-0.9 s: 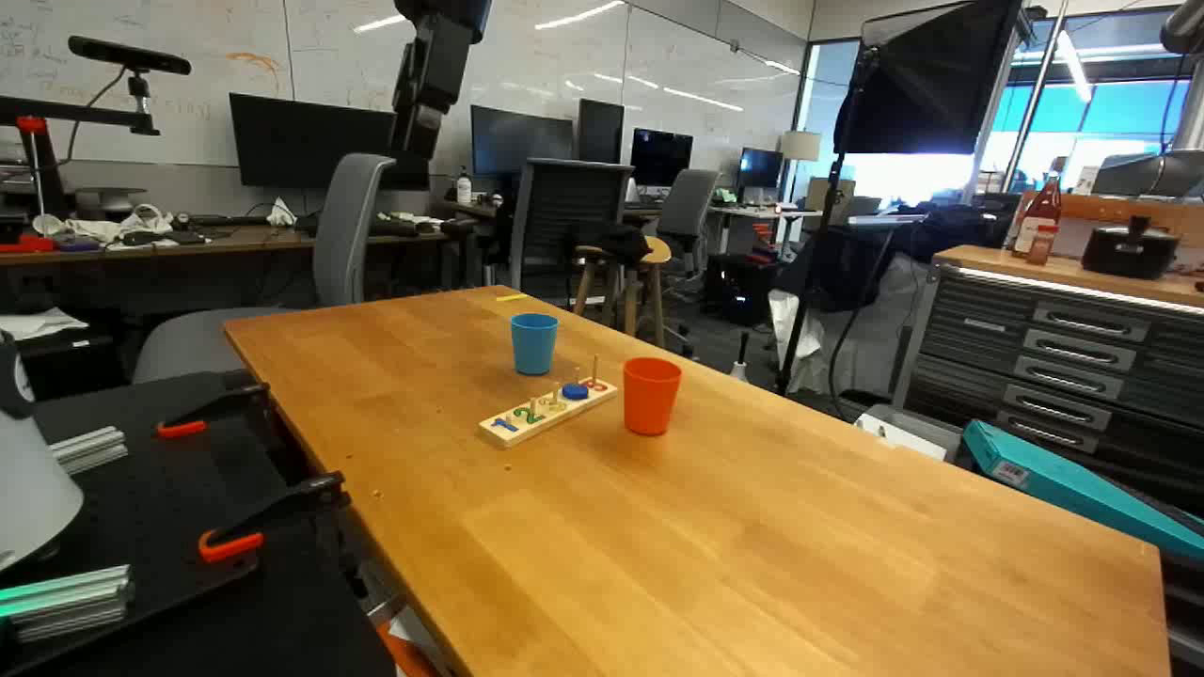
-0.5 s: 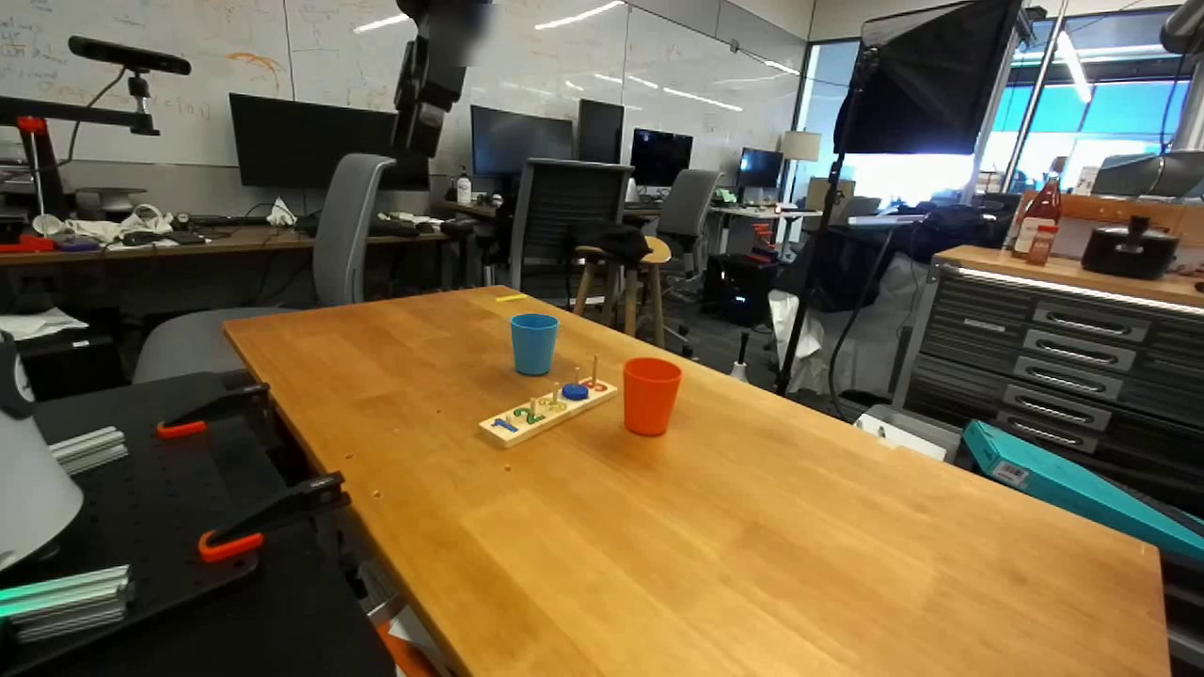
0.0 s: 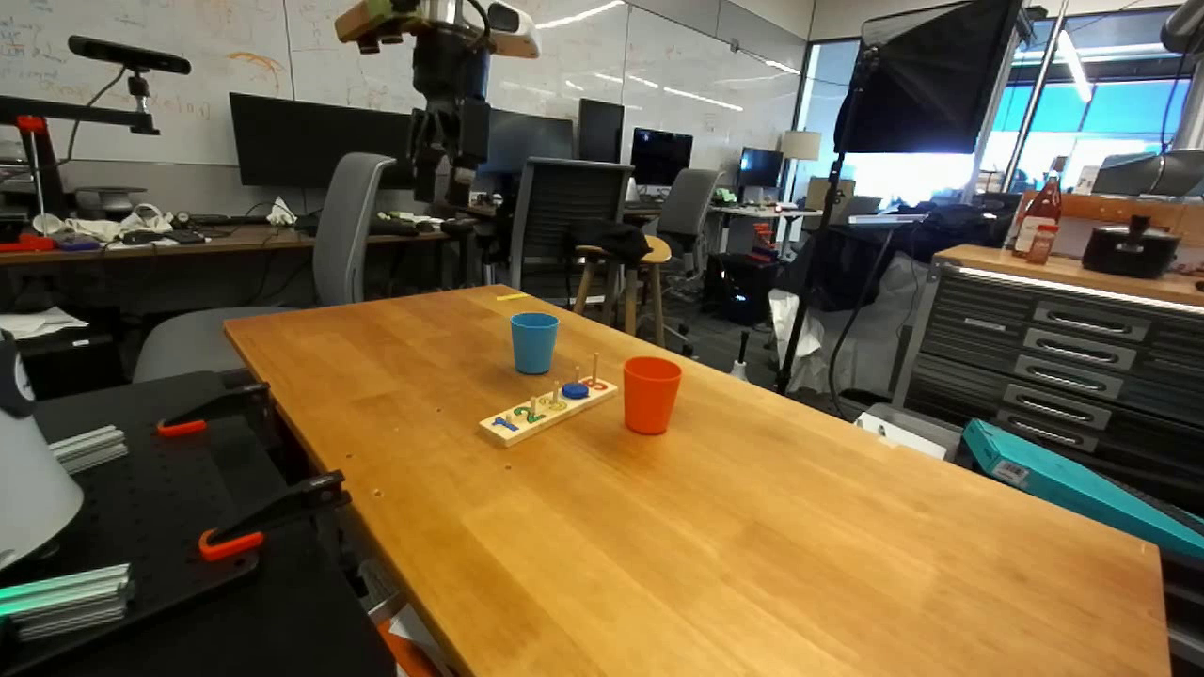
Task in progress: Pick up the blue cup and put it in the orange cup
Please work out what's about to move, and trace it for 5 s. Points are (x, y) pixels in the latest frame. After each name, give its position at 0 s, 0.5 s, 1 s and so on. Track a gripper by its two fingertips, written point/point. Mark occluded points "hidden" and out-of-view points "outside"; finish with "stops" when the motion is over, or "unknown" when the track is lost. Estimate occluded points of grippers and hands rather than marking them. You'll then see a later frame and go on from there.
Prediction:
blue plastic cup: (534, 344) (534, 344) (534, 344) (534, 344) (534, 344) (579, 331) (624, 317) (665, 306) (658, 321) (649, 332) (644, 335)
gripper: (459, 207)/(426, 204) (490, 270)/(454, 267) (531, 305)/(497, 302) (535, 324)/(505, 320) (539, 332)/(528, 330) (554, 335)/(552, 334) (605, 296)/(603, 296) (659, 298)/(657, 298) (662, 313)/(660, 314) (632, 324)/(630, 324) (635, 324)/(633, 324)

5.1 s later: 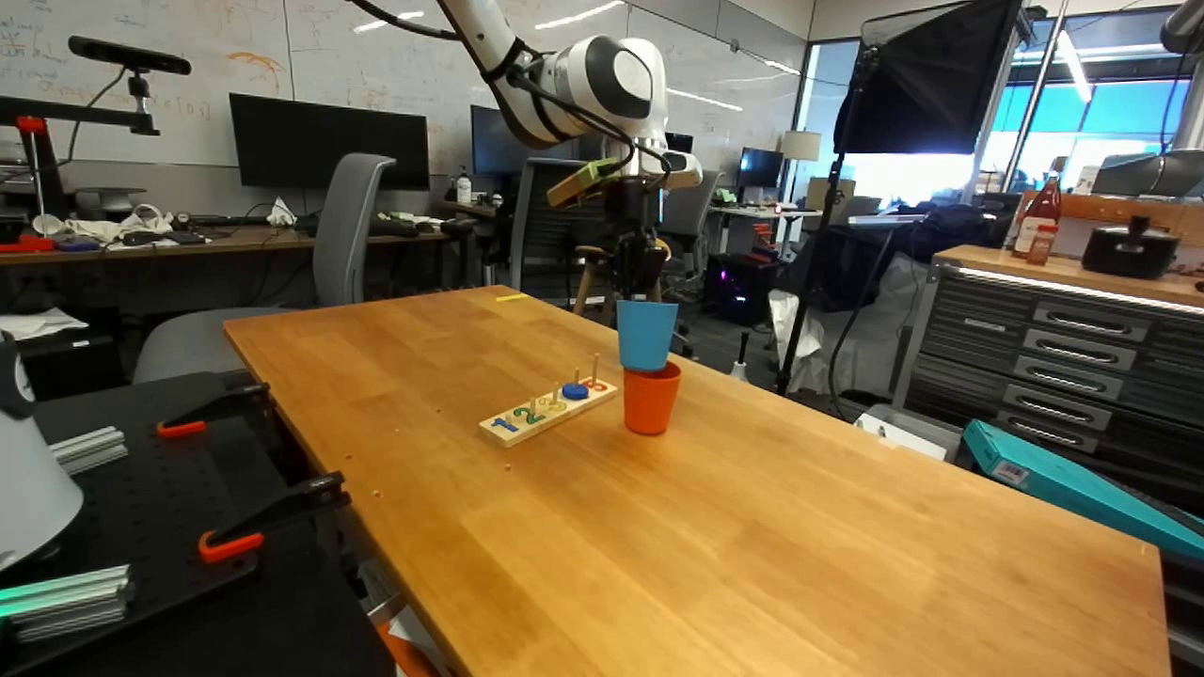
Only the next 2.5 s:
blue plastic cup: (645, 335) (647, 338) (653, 380) stops
gripper: (636, 324)/(634, 325) (638, 324)/(636, 324) (649, 320)/(639, 320) (658, 303)/(629, 302) (639, 250)/(598, 249) (623, 199)/(576, 200)

